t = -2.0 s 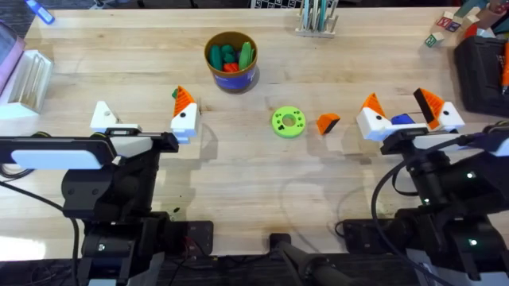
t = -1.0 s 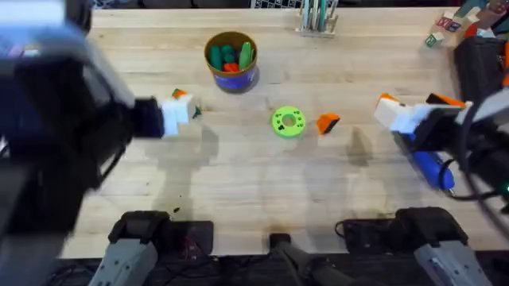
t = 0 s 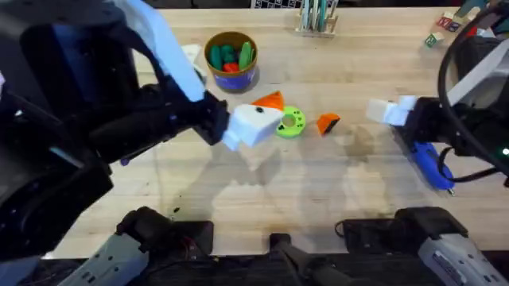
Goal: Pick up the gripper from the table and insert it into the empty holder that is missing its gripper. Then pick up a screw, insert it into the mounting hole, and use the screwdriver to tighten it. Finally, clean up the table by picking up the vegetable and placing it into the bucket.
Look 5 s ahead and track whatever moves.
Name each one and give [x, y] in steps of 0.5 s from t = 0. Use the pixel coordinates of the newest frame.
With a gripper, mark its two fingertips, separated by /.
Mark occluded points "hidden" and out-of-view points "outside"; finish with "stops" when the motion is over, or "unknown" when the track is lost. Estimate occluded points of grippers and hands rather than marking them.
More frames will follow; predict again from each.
orange gripper fingertip: [327, 123] [327, 123] [327, 123] [327, 123] [327, 123] [327, 123] [327, 123] [327, 123] [327, 123] [285, 108] [250, 109]
left gripper: [199, 46]/[280, 91] [216, 50]/[293, 100] [220, 94]/[285, 140] [215, 109]/[278, 153] stops
right gripper: [378, 115]/[415, 105] [372, 151]/[407, 138] [372, 157]/[407, 145] [372, 157]/[407, 145] [372, 157]/[407, 145] [372, 157]/[407, 145] [366, 118]/[395, 107] [317, 127]/[347, 105] [321, 133]/[333, 116] [280, 110]/[288, 104] [248, 105]/[254, 109]

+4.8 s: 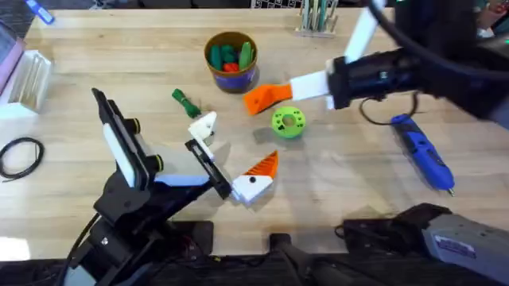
orange gripper fingertip: [259, 99] [237, 124] [231, 126] [222, 119] [220, 119] [218, 119] [218, 120] [224, 124] [230, 131] [236, 138] [239, 138]
left gripper: [215, 112]/[278, 149] [215, 112]/[278, 149] [215, 112]/[278, 149] [205, 109]/[270, 141] [203, 108]/[269, 139] [202, 108]/[267, 138] [203, 108]/[268, 140] [219, 112]/[277, 154] [240, 122]/[282, 165] [257, 130]/[287, 174] [263, 134]/[288, 180]
right gripper: [256, 96]/[261, 97] [235, 119]/[244, 126] [231, 121]/[240, 128] [223, 115]/[231, 123] [221, 115]/[229, 123] [219, 116]/[227, 124] [218, 117]/[226, 125] [219, 121]/[227, 129] [214, 132]/[226, 139] [217, 139]/[231, 143] [248, 132]/[266, 126]

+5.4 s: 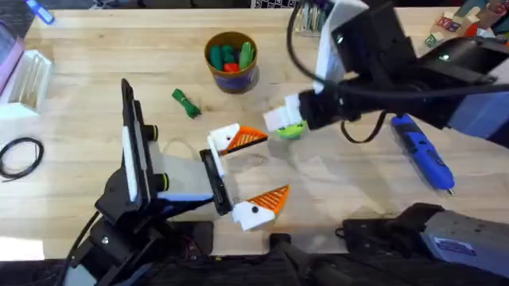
green ring-shaped screw holder: [289, 122] [289, 122] [290, 123] [294, 122] [298, 120] stops
right gripper: [272, 126]/[294, 112] [280, 133]/[292, 122] [282, 131]/[288, 126] [287, 128]/[290, 125] [291, 126]/[295, 123] [283, 127]/[286, 124] [257, 132]/[261, 129] [231, 137]/[235, 134] [225, 138]/[229, 134] stops

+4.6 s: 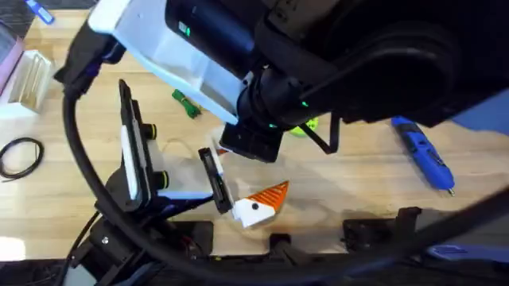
orange gripper fingertip: [240, 138] [240, 138] hidden hidden [239, 137] [239, 137] [239, 137] [245, 146] [250, 153] stops
small black screw: hidden hidden hidden hidden hidden [225, 134] [225, 134] [230, 146] [233, 155] stops
left gripper: [266, 135]/[289, 180] [266, 135]/[289, 180] [265, 135]/[288, 180] [265, 134]/[288, 179] [264, 134]/[287, 178] [264, 134]/[287, 178] [264, 134]/[287, 178] [269, 144]/[280, 164] [272, 150]/[274, 152] [271, 147]/[273, 150] [270, 146]/[272, 148]
right gripper: [226, 137]/[230, 133] [225, 137]/[229, 133] [221, 140]/[229, 132] [217, 143]/[230, 130] [213, 141]/[232, 122] [238, 111]/[268, 92] [297, 115]/[328, 94] [312, 159]/[328, 125] [319, 173]/[332, 133] [331, 127]/[365, 101] [349, 128]/[388, 106]

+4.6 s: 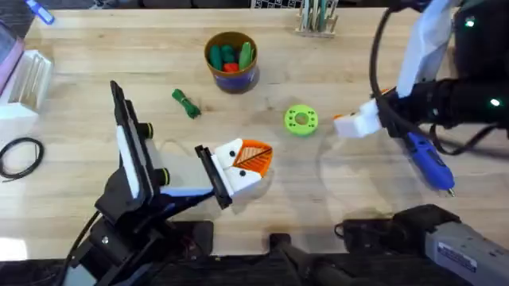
blue electric screwdriver: [423, 153] [423, 153] [423, 153] [423, 152] [425, 144] [423, 116] [416, 57] [324, 11] [235, 49] [225, 57] [232, 60]
right gripper: [333, 118]/[371, 95] [353, 130]/[392, 109] [372, 142]/[413, 123] [387, 146]/[427, 130] [399, 134]/[428, 126] [405, 103]/[427, 98] [403, 45]/[422, 34] [313, 0]/[328, 0] [209, 44]/[217, 31] [200, 60]/[208, 48] [206, 62]/[213, 49]

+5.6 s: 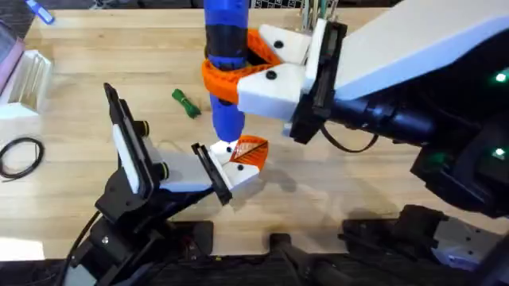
orange gripper fingertip: [247, 146] [247, 146] [247, 146] [247, 146] [247, 146] [247, 146] [247, 146] [247, 145] [247, 145] [230, 129] [215, 122]
small black screw: [229, 149] [229, 149] [229, 149] [229, 149] [229, 149] [229, 149] [229, 149] [229, 149] [229, 149] [216, 129] [200, 122]
blue electric screwdriver: [227, 64] [227, 68] [224, 71] [224, 73] [224, 74] [246, 31] [321, 34] [344, 72] [348, 76] stops
left gripper: [266, 140]/[268, 142] [266, 140]/[268, 142] [267, 141]/[269, 143] [267, 141]/[269, 143] [267, 141]/[269, 143] [267, 140]/[268, 142] [266, 140]/[268, 142] [266, 140]/[268, 142] [266, 140]/[268, 142] [254, 123]/[282, 162] [238, 114]/[274, 148]
right gripper: [202, 68]/[209, 55] [203, 71]/[210, 59] [200, 74]/[207, 63] [200, 75]/[207, 64] [200, 76]/[207, 65] [225, 24]/[233, 13] [302, 46]/[317, 27] [335, 89]/[347, 53] [334, 98]/[346, 52] [331, 95]/[361, 49] [321, 58]/[358, 31]

